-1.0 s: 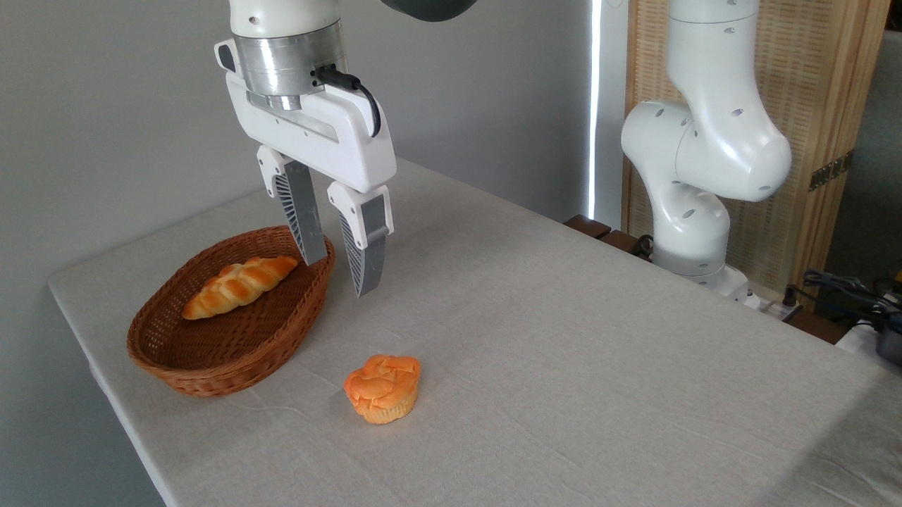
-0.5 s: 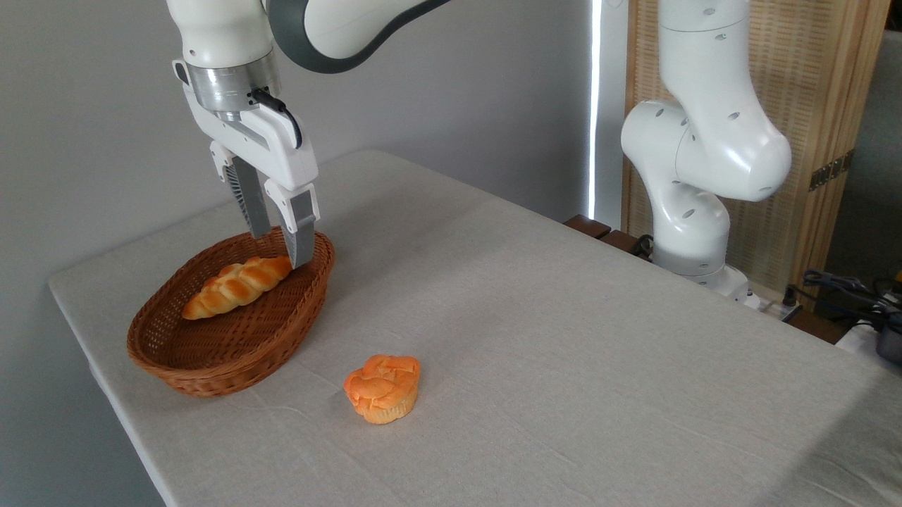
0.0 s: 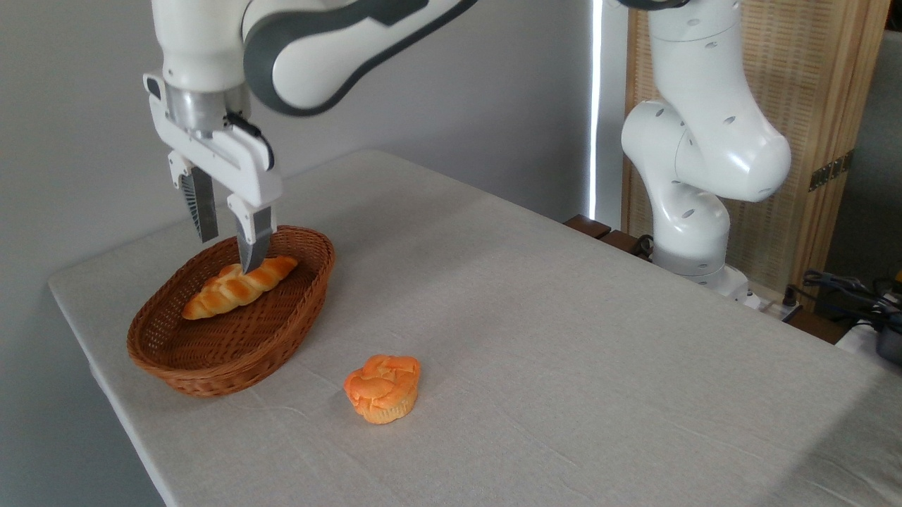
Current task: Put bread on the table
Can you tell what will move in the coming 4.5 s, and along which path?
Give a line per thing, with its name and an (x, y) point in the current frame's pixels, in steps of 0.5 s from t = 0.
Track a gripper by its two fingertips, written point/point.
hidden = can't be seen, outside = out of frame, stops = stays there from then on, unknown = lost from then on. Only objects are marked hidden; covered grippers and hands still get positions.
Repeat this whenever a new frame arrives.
golden croissant bread: (240, 287) (240, 287) (239, 288) (237, 289) (233, 289) (228, 283) (237, 270) (292, 278) (375, 318) (424, 342)
white robot gripper with gray fingers: (207, 241)/(248, 273) (221, 275)/(254, 303) (224, 281)/(256, 310) (222, 283)/(250, 307) (218, 281)/(237, 297) (212, 275)/(226, 286) (220, 260)/(235, 271) (274, 264)/(292, 275) (355, 297)/(377, 313) (404, 317)/(428, 335)

